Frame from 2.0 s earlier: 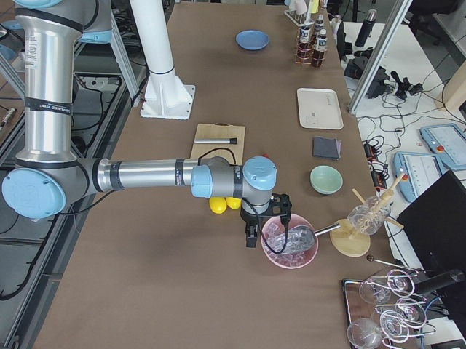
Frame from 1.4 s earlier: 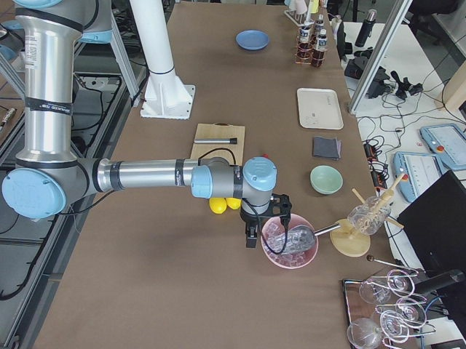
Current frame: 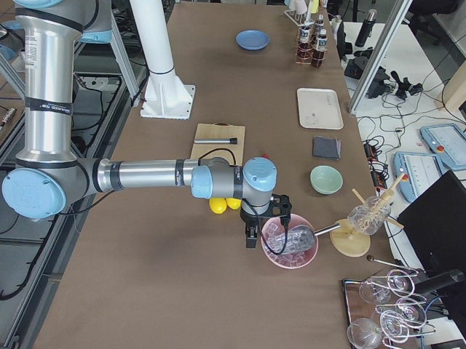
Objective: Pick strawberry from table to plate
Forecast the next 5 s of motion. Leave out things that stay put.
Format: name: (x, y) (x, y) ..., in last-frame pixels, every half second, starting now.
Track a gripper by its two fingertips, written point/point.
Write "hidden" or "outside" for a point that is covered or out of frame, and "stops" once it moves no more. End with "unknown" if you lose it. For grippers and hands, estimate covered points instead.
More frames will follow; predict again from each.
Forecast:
blue plate: (253, 39) (253, 39) (253, 39) (253, 39) (253, 39) (253, 39) (253, 39) (253, 39) (253, 39) (255, 41) (258, 49)
robot's left gripper: outside outside outside outside (280, 1)/(276, 5) (275, 19)/(272, 24) (266, 26)/(262, 31) (259, 29)/(256, 32) (257, 32)/(255, 34) (258, 33)/(257, 34) (264, 37)/(264, 37)
robot's right gripper: (250, 219)/(250, 244) (249, 220)/(249, 245) (254, 215)/(254, 240) (260, 207)/(262, 231) (261, 201)/(265, 225) stops

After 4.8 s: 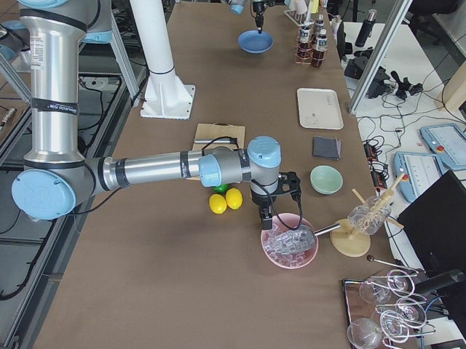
blue plate: (256, 41) (261, 60) (266, 78) (264, 87) (262, 96) (261, 101) stops
robot's left gripper: (261, 34)/(260, 34) (268, 49)/(268, 49) (267, 72)/(267, 72) (261, 86)/(261, 86) (262, 88)/(262, 89) (263, 87)/(263, 89) (267, 66)/(265, 71) (275, 28)/(271, 35) (281, 1)/(276, 6) outside/(269, 1) outside/(268, 1)
robot's right gripper: (261, 204)/(266, 227) (261, 204)/(266, 227) (262, 203)/(267, 226) (264, 202)/(268, 225) (264, 201)/(268, 224) (264, 200)/(269, 223) (274, 184)/(276, 206) (279, 161)/(280, 179) (278, 145)/(277, 161) (276, 144)/(275, 159) (271, 147)/(269, 160)

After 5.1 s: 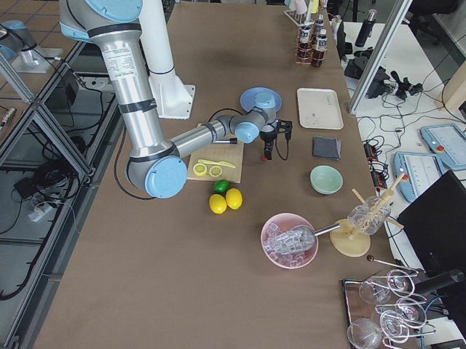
small red strawberry: (265, 157) (265, 157) (265, 157) (266, 148) (263, 131) (260, 113) (258, 102) stops
robot's right gripper: (270, 148)/(268, 161) (268, 152)/(267, 164) (268, 153)/(268, 159) (272, 129)/(271, 134) (270, 102)/(268, 106) (266, 99)/(264, 103) (261, 101)/(259, 105) (262, 101)/(260, 105) (265, 95)/(260, 106) (274, 91)/(267, 103) (281, 100)/(276, 113)

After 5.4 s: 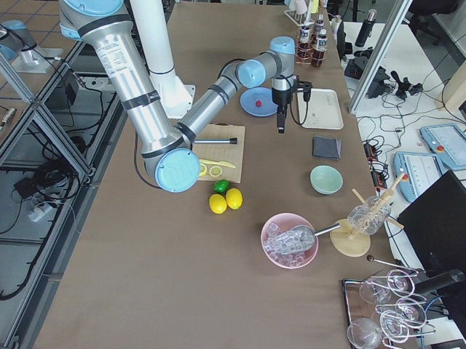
robot's left gripper: (265, 0)/(262, 4) outside/(262, 4) outside outside outside outside outside outside stops
robot's right gripper: (284, 117)/(281, 131) (279, 156)/(282, 173) (266, 198)/(272, 220) (254, 242)/(259, 269) (261, 232)/(262, 259) (256, 227)/(255, 253) stops

